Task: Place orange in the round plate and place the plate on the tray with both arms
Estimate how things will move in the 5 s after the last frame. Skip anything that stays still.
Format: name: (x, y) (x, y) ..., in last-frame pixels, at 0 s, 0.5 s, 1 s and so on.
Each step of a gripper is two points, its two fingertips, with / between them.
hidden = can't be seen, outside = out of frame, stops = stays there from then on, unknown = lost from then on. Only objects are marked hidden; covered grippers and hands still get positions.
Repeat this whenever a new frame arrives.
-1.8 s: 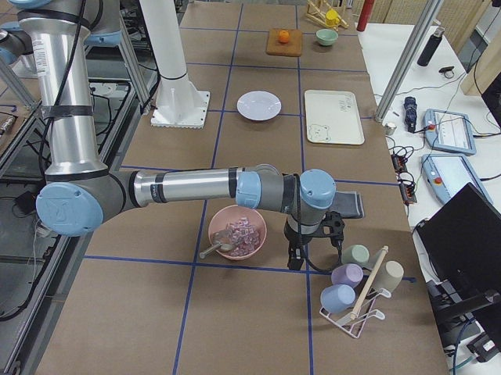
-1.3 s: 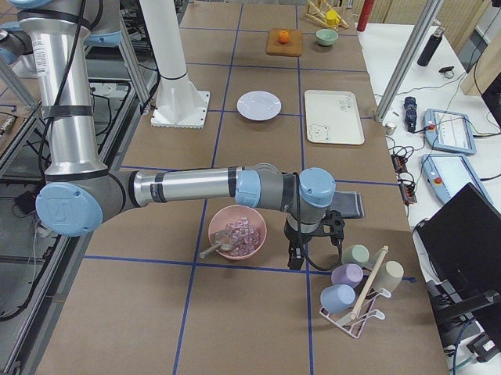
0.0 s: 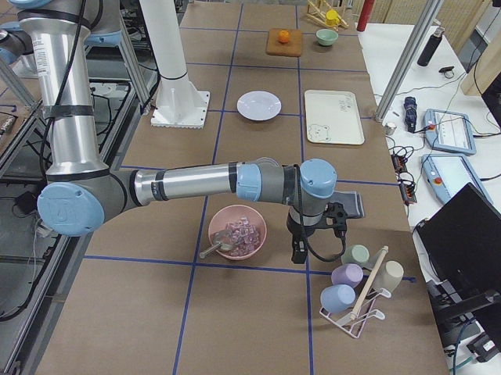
orange: (283, 37) (283, 37) (283, 37) (283, 37) (283, 37) (283, 37) (283, 37) (283, 37) (281, 43) (276, 57) (270, 71)
robot's left gripper: outside/(280, 0) outside (289, 3)/(288, 10) (289, 17)/(289, 25) (287, 25)/(288, 32) (284, 31)/(284, 38) (282, 34)/(281, 41) (280, 35)/(280, 42) (280, 37)/(280, 42) (284, 36)/(285, 41) (273, 63)/(276, 69)
robot's right gripper: (293, 232)/(295, 260) (295, 226)/(298, 254) (297, 216)/(302, 243) (297, 215)/(302, 241) (298, 213)/(303, 240) (297, 213)/(302, 240) (296, 213)/(301, 240) stops

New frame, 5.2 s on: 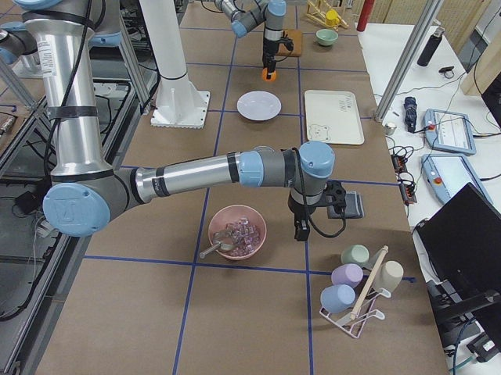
orange: (268, 75) (261, 89) (257, 100) (257, 103) (258, 105) (258, 107) (258, 107) (258, 107) (258, 107) hidden hidden
robot's left gripper: (265, 74)/(269, 80) (253, 96)/(256, 102) (253, 100)/(256, 107) (254, 103)/(257, 110) (254, 102)/(258, 111) (256, 96)/(259, 104) (277, 73)/(278, 82) (297, 40)/(299, 48) (301, 18)/(302, 25) (300, 15)/(301, 23) (300, 14)/(302, 22)
robot's right gripper: (294, 211)/(298, 237) (294, 209)/(298, 235) (295, 209)/(299, 235) (295, 210)/(298, 236) (295, 211)/(299, 237) (295, 200)/(298, 227) (296, 166)/(296, 189) (296, 149)/(294, 170) (291, 125)/(286, 145) (279, 105)/(275, 123) (273, 103)/(268, 121)

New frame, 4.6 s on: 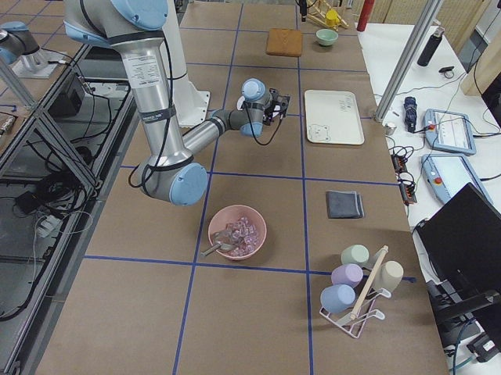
orange: hidden hidden (258, 107) (258, 107) (258, 107) (258, 107) (258, 106) (258, 105) (259, 102) (261, 99) (262, 95)
round white plate: (259, 105) (259, 105) (259, 105) (259, 105) (259, 105) (259, 105) (259, 104) (259, 103) (260, 101) (261, 98) (262, 95)
robot's right gripper: (278, 103)/(273, 121) (271, 104)/(266, 121) (268, 108)/(263, 125) (266, 108)/(261, 125) (263, 106)/(258, 123) (261, 102)/(255, 119) (261, 102)/(255, 119) (261, 102)/(255, 118) (261, 103)/(257, 113) (262, 100)/(259, 108) (262, 100)/(260, 105)

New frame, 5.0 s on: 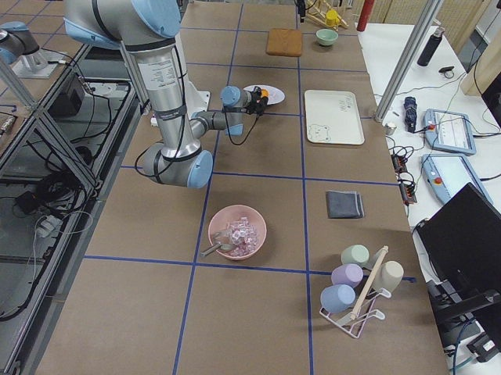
orange: (262, 95) (263, 94) (264, 93) (269, 91) (287, 91) (306, 91) (325, 97) (339, 108) (339, 108) (336, 109) (335, 109)
round white plate: (262, 95) (263, 95) (263, 94) (268, 94) (285, 93) (303, 92) (321, 98) (334, 110) (333, 111) (330, 112) (330, 112)
robot's right gripper: (262, 100)/(260, 105) (262, 100)/(260, 104) (262, 99)/(261, 102) (262, 97)/(262, 98) (269, 92)/(268, 93) (289, 91)/(288, 92) (317, 103)/(317, 104) (327, 112)/(326, 112) (324, 113)/(323, 114) (319, 114)/(313, 126) (318, 122)/(312, 140)

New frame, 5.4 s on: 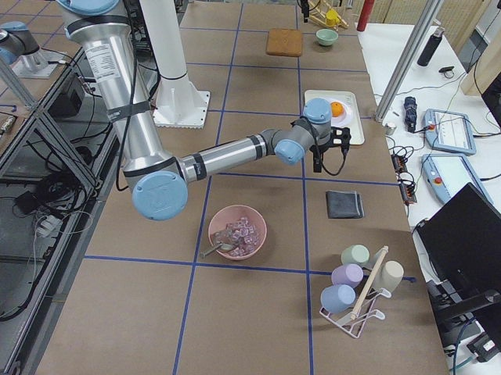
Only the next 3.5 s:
robot's left gripper: (301, 14)/(304, 23) (299, 15)/(300, 23) (295, 6)/(295, 14) outside/(287, 2) outside/(279, 2) outside stops
robot's right gripper: (320, 149)/(318, 169) (303, 204)/(306, 229) (286, 232)/(290, 260) (269, 235)/(270, 263) (272, 245)/(273, 274) stops

